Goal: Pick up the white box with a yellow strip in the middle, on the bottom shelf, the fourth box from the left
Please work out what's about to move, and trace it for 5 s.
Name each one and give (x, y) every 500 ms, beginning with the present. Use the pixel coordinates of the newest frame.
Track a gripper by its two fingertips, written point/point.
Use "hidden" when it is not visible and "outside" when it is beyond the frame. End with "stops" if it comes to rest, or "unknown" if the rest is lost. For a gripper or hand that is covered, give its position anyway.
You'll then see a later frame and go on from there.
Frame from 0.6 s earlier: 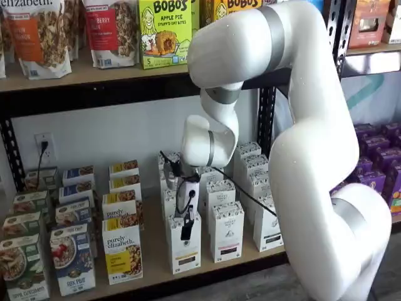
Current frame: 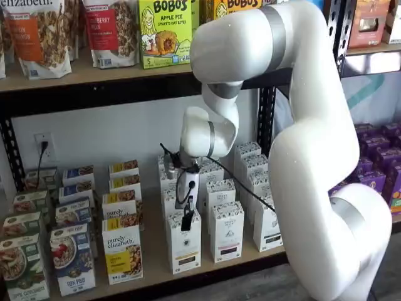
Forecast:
robot gripper: (185, 230)/(182, 216) (184, 228)/(181, 215) (183, 227)/(180, 214) (183, 228)/(180, 215) (184, 230)/(181, 217) (185, 234)/(182, 221) (187, 237)/(183, 223) (186, 239)/(182, 226) (185, 241)/(182, 228) (185, 243)/(182, 232) (184, 242)/(182, 233)

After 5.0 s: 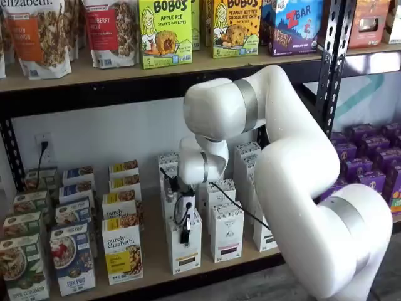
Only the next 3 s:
white box with yellow strip: (185, 241) (186, 243) (188, 245) (195, 253) (202, 258) (212, 255) (222, 252)
robot gripper: (184, 242)/(182, 233) (185, 242)/(183, 233) (187, 243)/(184, 233) (194, 250)/(191, 240) (201, 254)/(198, 244) (212, 251)/(209, 240) (223, 247)/(219, 237)

